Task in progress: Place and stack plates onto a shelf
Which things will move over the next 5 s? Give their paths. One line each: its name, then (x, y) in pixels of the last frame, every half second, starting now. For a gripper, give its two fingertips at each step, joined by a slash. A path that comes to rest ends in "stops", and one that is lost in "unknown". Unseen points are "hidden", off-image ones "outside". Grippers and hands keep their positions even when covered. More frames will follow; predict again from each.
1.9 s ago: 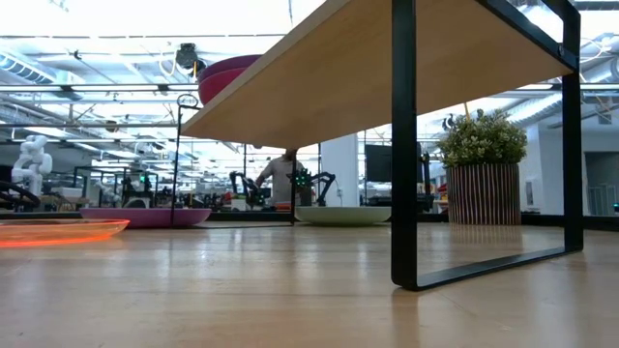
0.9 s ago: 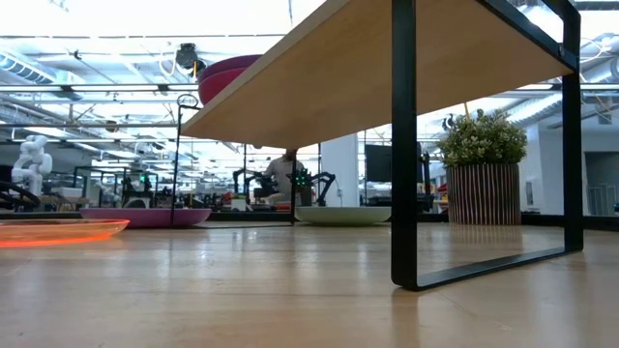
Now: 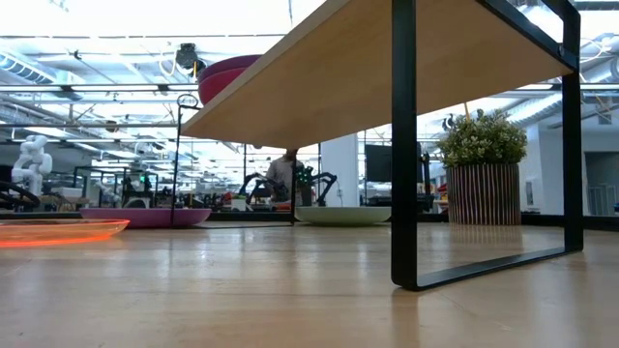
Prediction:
robot's left gripper: outside outside outside outside outside (120, 29)/(102, 4) (87, 15)/outside (87, 19)/outside (97, 22)/outside (102, 40)/(79, 22) (127, 130)/(119, 134)
robot's right gripper: outside outside outside outside (577, 47)/(577, 47) outside outside (474, 8)/(474, 8) (482, 6)/(455, 3) outside outside

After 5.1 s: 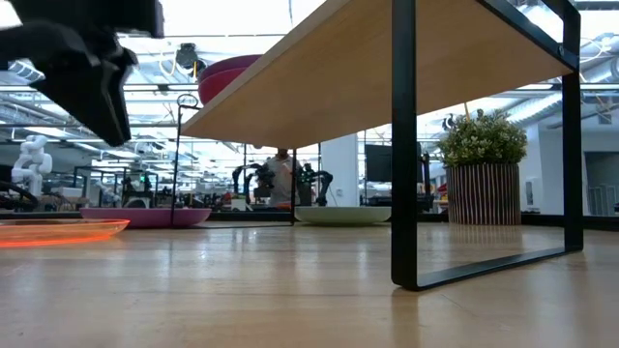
purple plate: (145, 217) (145, 217) (145, 217) (145, 217) (145, 217) (140, 213) (137, 196) (151, 158) (169, 113) (194, 77) (243, 74)
robot's left gripper: (127, 141)/(119, 145) (129, 160)/(121, 166) (114, 193)/(108, 200) (142, 194)/(136, 201) (138, 208)/(132, 215) (130, 217)/(129, 219) (138, 200)/(138, 201) (146, 163)/(146, 164) (153, 116)/(153, 117) (184, 66)/(184, 67) (230, 67)/(230, 67)

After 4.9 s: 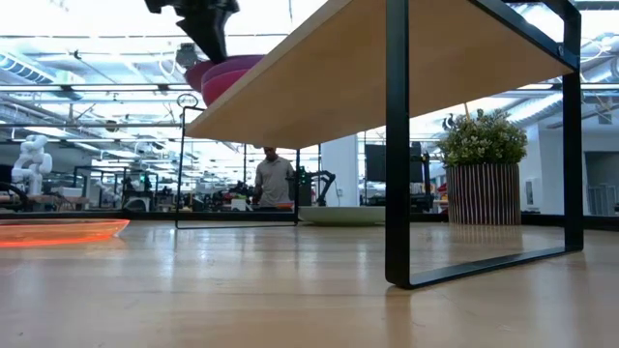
purple plate: (237, 74) (266, 72) (275, 54) (270, 57) (268, 66) (268, 66) (269, 67) (274, 73) stops
robot's left gripper: (223, 67)/(223, 67) (244, 66)/(243, 66) (244, 50)/(243, 49) (241, 44)/(237, 43) (242, 30)/(239, 28) (230, 29)/(229, 28) (225, 72)/(225, 70) (230, 76)/(230, 74) (234, 58)/(234, 56) (221, 16)/(221, 13) (221, 20)/(221, 16)
robot's right gripper: outside outside outside outside (458, 21)/(452, 19) (415, 81)/(412, 74) (402, 149)/(397, 145) (392, 186)/(387, 182) (392, 187)/(386, 182) (389, 201)/(382, 194) (385, 217)/(380, 212)

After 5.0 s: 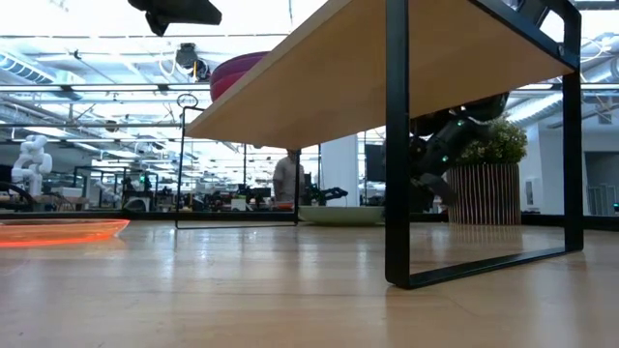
pale green plate: (345, 216) (363, 211) (373, 184) (368, 131) (345, 73) (321, 15) (297, 32) (276, 46) (274, 47) (277, 46) (278, 65)
robot's left gripper: (221, 20)/(221, 16) (219, 24)/(219, 21) (214, 32)/(213, 29) (203, 38)/(202, 35) (186, 27)/(184, 22) (178, 25)/(175, 21) (172, 36)/(169, 31) (172, 36)/(169, 31) (168, 34)/(165, 29) (168, 35)/(165, 30) (163, 33)/(160, 28)
robot's right gripper: (385, 217)/(380, 212) (384, 221)/(383, 220) (379, 186)/(379, 186) (382, 132)/(382, 132) (370, 68)/(370, 68) (335, 16)/(335, 16) (310, 41)/(310, 40) (302, 47)/(302, 47) (301, 56)/(300, 55) (303, 36)/(300, 34) (309, 2)/(306, 2)

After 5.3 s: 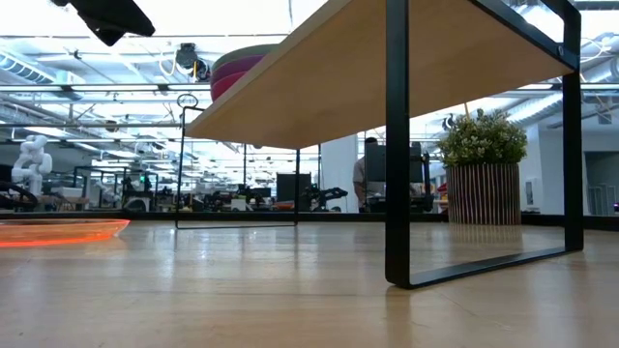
translucent orange plate: (46, 231) (46, 231) (46, 231) (46, 231) (46, 231) (46, 231) (46, 231) (44, 227) (37, 216) (37, 217) (40, 226)
robot's left gripper: (153, 29)/(149, 24) (119, 83)/(113, 79) (82, 119)/(75, 115) (86, 120)/(79, 115) (86, 165)/(57, 163) (59, 177)/(20, 186) (1, 199)/outside outside outside outside outside

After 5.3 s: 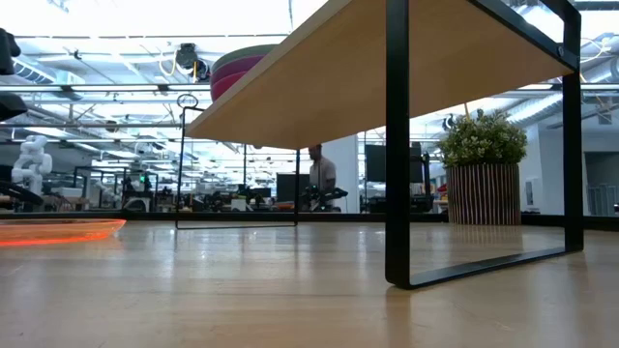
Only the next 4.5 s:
translucent orange plate: (43, 231) (43, 231) (43, 231) (43, 229) (43, 228) (46, 206) (74, 142) (131, 79) (196, 30) (235, 1)

